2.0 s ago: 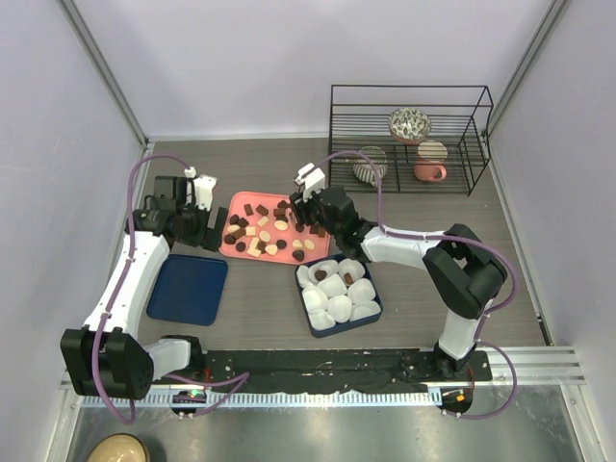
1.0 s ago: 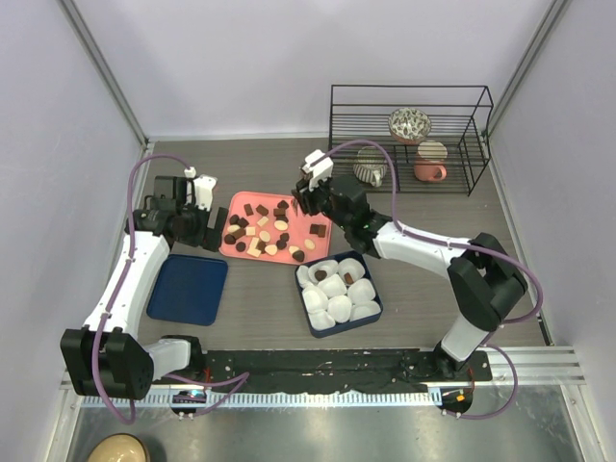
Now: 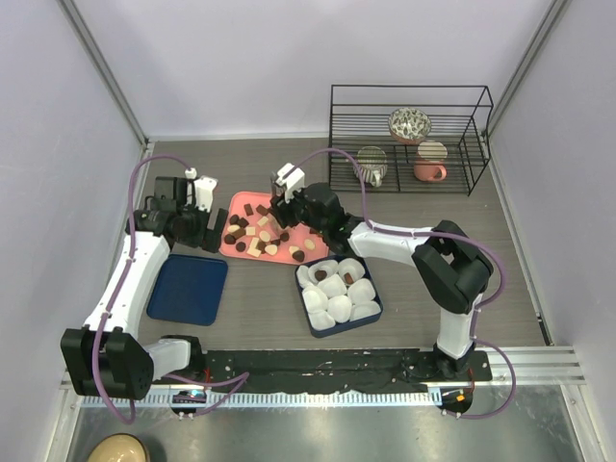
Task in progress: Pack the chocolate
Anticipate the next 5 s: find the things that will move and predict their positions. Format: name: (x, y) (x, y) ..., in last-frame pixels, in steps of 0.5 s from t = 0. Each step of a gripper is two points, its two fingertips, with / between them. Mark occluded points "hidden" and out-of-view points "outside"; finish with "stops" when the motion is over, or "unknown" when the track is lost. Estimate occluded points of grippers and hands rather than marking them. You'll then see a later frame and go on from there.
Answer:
metal tongs: (276, 204) (281, 199) (286, 201) (295, 203) (304, 203) (314, 199) (322, 234) (329, 238) (354, 241) (364, 251) (363, 254)
white oval chocolate: (277, 225) (285, 225) (291, 224) (299, 225) (307, 227) (311, 224) (314, 263) (319, 268) (343, 269) (359, 280) (359, 289)
robot's right gripper: (270, 209)/(281, 198) (272, 200)/(282, 192) (277, 206)/(288, 197) (288, 200)/(294, 195) (295, 199)/(301, 195) (306, 191)/(312, 187) (314, 233)/(319, 228) (311, 238)/(316, 233) (343, 236)/(349, 232) (356, 251)/(362, 247) (354, 253)/(366, 246)

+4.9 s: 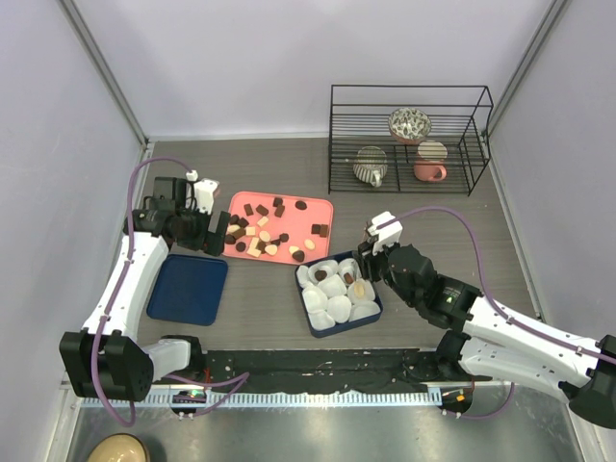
metal tongs: (364, 258) (358, 243) (322, 202) (304, 182) (301, 181) (299, 178) (299, 178) (312, 191) (322, 212) (325, 234) (327, 252)
dark oval chocolate: (300, 205) (300, 205) (300, 205) (300, 205) (300, 205) (302, 205) (304, 206) (311, 219) (320, 241) (327, 266) (331, 288)
robot's right gripper: (354, 252)/(365, 246) (351, 240)/(359, 236) (317, 191)/(324, 188) (294, 175)/(304, 170) (294, 179)/(306, 173) (292, 181)/(304, 175) (293, 178)/(298, 175) (310, 187)/(316, 184) (327, 234)/(333, 229) (328, 254)/(333, 248) (318, 255)/(328, 246)

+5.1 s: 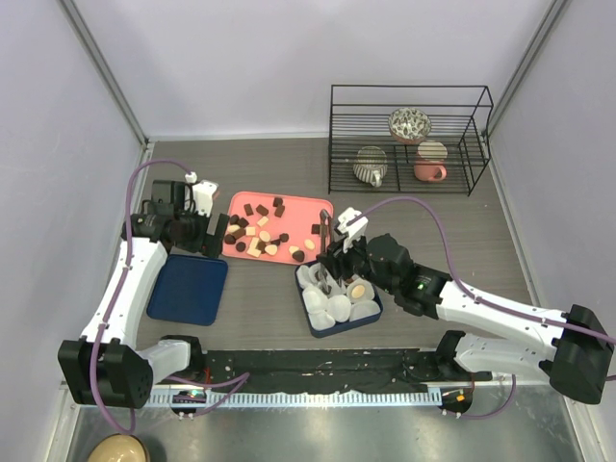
metal tongs: (326, 252) (322, 230) (291, 175) (278, 178) (282, 182) (291, 185) (299, 187) (298, 192) (302, 193) (306, 195) (315, 215)
brown rectangular chocolate: (279, 212) (279, 212) (279, 212) (279, 212) (283, 212) (292, 214) (301, 218) (302, 225) (306, 225) (308, 228) (312, 244)
dark square chocolate: (278, 202) (278, 202) (278, 202) (278, 202) hidden hidden hidden hidden hidden (302, 212) (302, 212)
robot's right gripper: (318, 255)/(328, 246) (314, 235)/(323, 227) (281, 179)/(291, 172) (268, 182)/(280, 174) (274, 186)/(284, 179) (289, 190)/(295, 186) (293, 190)/(299, 186) (290, 197)/(301, 190) (295, 198)/(301, 195) (298, 190)/(303, 186) (305, 230)/(310, 225)

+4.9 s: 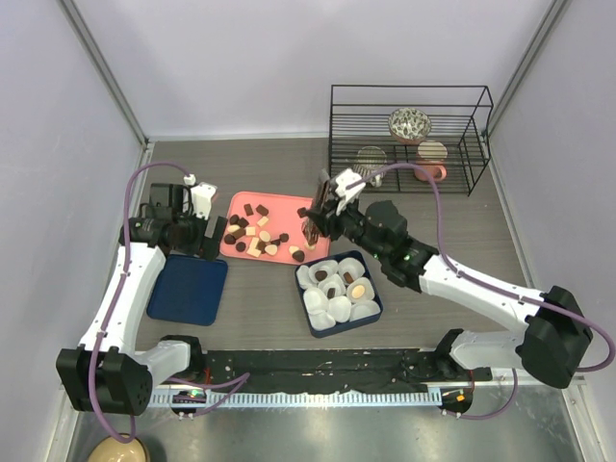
metal tongs: (317, 208) (310, 238) (305, 237) (303, 205) (300, 178) (299, 178) (306, 175) (314, 218) (319, 250) (312, 249) (304, 232)
brown rectangular chocolate: (312, 237) (313, 270) (309, 277) stops
dark square chocolate: (302, 212) (302, 212) (302, 212) (302, 212) (302, 212) (303, 212) (309, 210) (316, 251) (325, 284) (323, 296) (318, 301)
robot's right gripper: (308, 210)/(313, 205) (301, 244)/(307, 237) (297, 248)/(306, 238) (297, 194)/(309, 186) (292, 184)/(304, 176) (290, 185)/(299, 179) (298, 185)/(305, 180) (304, 219)/(311, 212) (314, 260)/(320, 253) (303, 266)/(309, 259) (299, 267)/(310, 255)

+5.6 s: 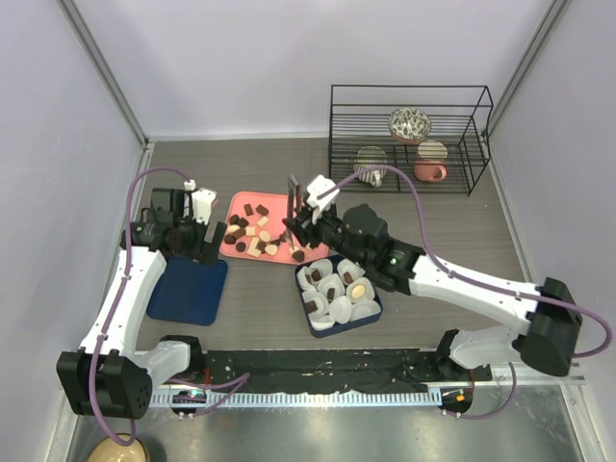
metal tongs: (294, 212) (273, 194) (279, 199) (290, 190) (295, 188) (277, 187) (263, 201) (262, 218) (268, 235) (285, 227) (301, 220)
dark round chocolate: (284, 237) (284, 237) (283, 239) (294, 238) (306, 235) stops
robot's left gripper: (183, 245)/(216, 257) (182, 244)/(215, 255) (182, 245)/(215, 256) (181, 245)/(214, 257) (181, 246)/(214, 258) (176, 228)/(210, 236) (206, 195)/(240, 203) (215, 190)/(250, 202) (212, 191)/(248, 204) (206, 205)/(241, 220) (253, 231)/(265, 261)
robot's right gripper: (286, 218)/(295, 209) (266, 199)/(275, 191) (271, 208)/(281, 199) (285, 199)/(295, 191) (291, 196)/(300, 189) (265, 196)/(273, 188) (254, 215)/(260, 205) (246, 220)/(251, 210) (244, 213)/(249, 207) (249, 216)/(253, 210) (289, 186)/(292, 175)

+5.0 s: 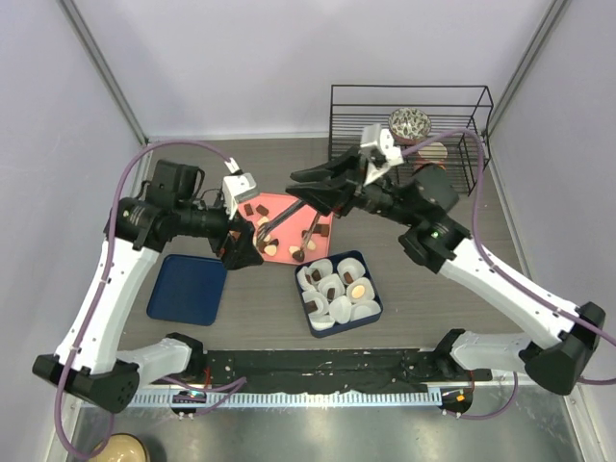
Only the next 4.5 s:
metal tongs: (300, 219) (309, 224) (323, 225) (326, 222) (325, 214) (318, 200) (301, 179) stops
robot's left gripper: (250, 230)/(264, 259) (275, 214)/(269, 255) (301, 235)/(286, 272) (300, 261)/(296, 272) (299, 266)/(298, 267) (283, 243)/(283, 245) (281, 234)/(282, 235) stops
robot's right gripper: (287, 185)/(290, 175) (298, 206)/(298, 195) (324, 212)/(320, 197) (315, 211)/(310, 196) (312, 214)/(304, 156) (341, 211)/(355, 160) (310, 203)/(318, 168) (304, 196)/(301, 159) (289, 209)/(284, 173) (280, 215)/(278, 185)

